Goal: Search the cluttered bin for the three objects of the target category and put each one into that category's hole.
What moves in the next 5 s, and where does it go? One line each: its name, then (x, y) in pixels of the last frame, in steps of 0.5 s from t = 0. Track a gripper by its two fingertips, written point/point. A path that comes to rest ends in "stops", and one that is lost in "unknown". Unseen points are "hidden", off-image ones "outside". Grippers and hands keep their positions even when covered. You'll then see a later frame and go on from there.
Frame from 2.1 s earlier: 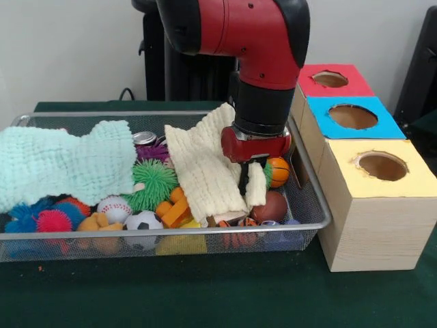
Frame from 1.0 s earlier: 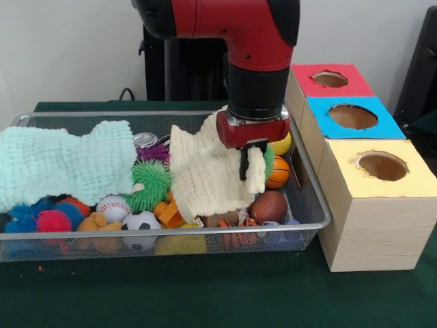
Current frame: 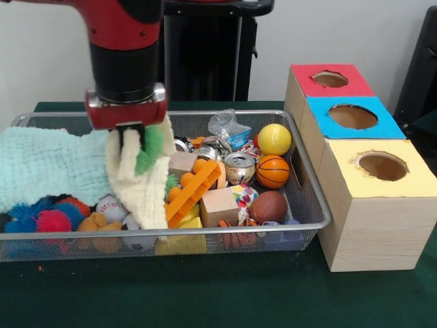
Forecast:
cream cloth: (139, 169) (136, 171) (142, 170) (138, 169) (121, 178) (117, 180) stops
green spiky toy with eyes: (143, 148) (136, 158) (152, 157) hidden (108, 169) stops
crushed plastic bottle: (231, 131) (231, 131) (231, 131) (231, 131) (231, 131) (231, 131) (228, 134) (229, 142) (231, 143) (229, 141) (229, 140)
crushed gold can: (240, 169) (240, 169) (240, 169) (240, 169) (240, 169) (240, 169) (241, 168) (254, 163) (257, 172) stops
robot gripper: (124, 165)/(141, 162) (116, 179)/(140, 175) (144, 178)/(178, 171) (190, 159)/(222, 150) (251, 130)/(278, 121) (255, 127)/(281, 122) (219, 125)/(246, 121) (216, 157)/(240, 154) (227, 162)/(238, 160) (238, 95)/(246, 94) (245, 68)/(256, 68)

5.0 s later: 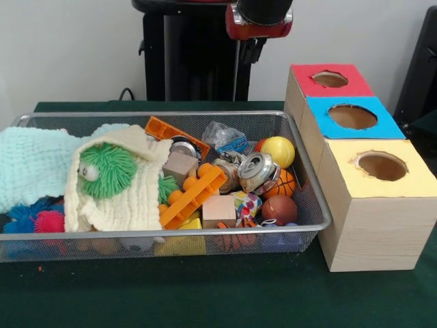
crushed plastic bottle: (229, 140) (229, 140) (229, 140) (228, 142) (221, 147) (216, 148) (233, 123) (265, 77) (309, 75) (350, 85) (358, 101)
robot gripper: (244, 64)/(253, 63) (245, 110)/(275, 109) (241, 131)/(270, 129) (228, 138)/(256, 135) (216, 146)/(238, 144) (211, 147)/(229, 145) (230, 119)/(245, 117) (266, 70)/(277, 70) (310, 65)/(320, 65) (350, 75)/(361, 74) (356, 100)/(367, 100)

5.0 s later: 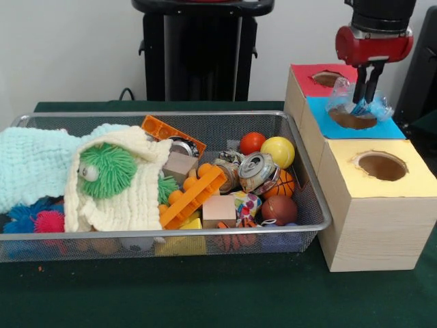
crushed plastic bottle: (359, 102) (347, 92) (343, 89) (341, 85) stops
robot gripper: (357, 102)/(368, 102) (333, 117)/(363, 115) (331, 115)/(361, 113) (338, 104)/(352, 104) (339, 104)/(349, 104) (339, 62)/(349, 62) (338, 17)/(348, 17) (334, 8)/(344, 8) (320, 30)/(329, 30) (313, 56)/(321, 56) (312, 68)/(321, 68)

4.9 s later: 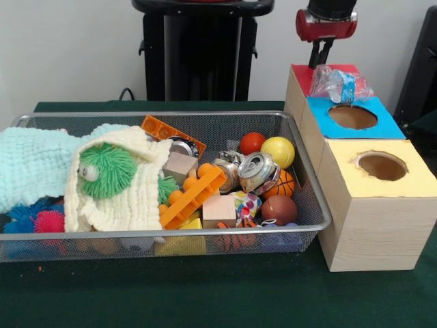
crushed plastic bottle: (341, 84) (341, 84) (341, 84) (341, 86) (341, 93) (338, 98) (338, 102) (338, 103) (339, 104) hidden hidden
robot gripper: (312, 68)/(321, 68) (314, 69)/(323, 69) (324, 72)/(333, 72) (338, 77)/(347, 77) (339, 82)/(348, 82) (338, 83)/(348, 83) (341, 84)/(351, 84) (342, 85)/(352, 85) (344, 69)/(354, 69) (344, 30)/(355, 30) (288, 35)/(304, 35)

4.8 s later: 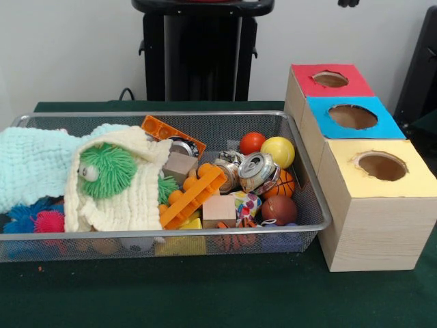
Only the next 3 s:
robot gripper: (343, 6)/(353, 6) (233, 65)/(255, 65) (149, 93)/(181, 91) (112, 119)/(149, 114) (119, 151)/(156, 145) (91, 162)/(130, 157) (71, 166)/(110, 162)

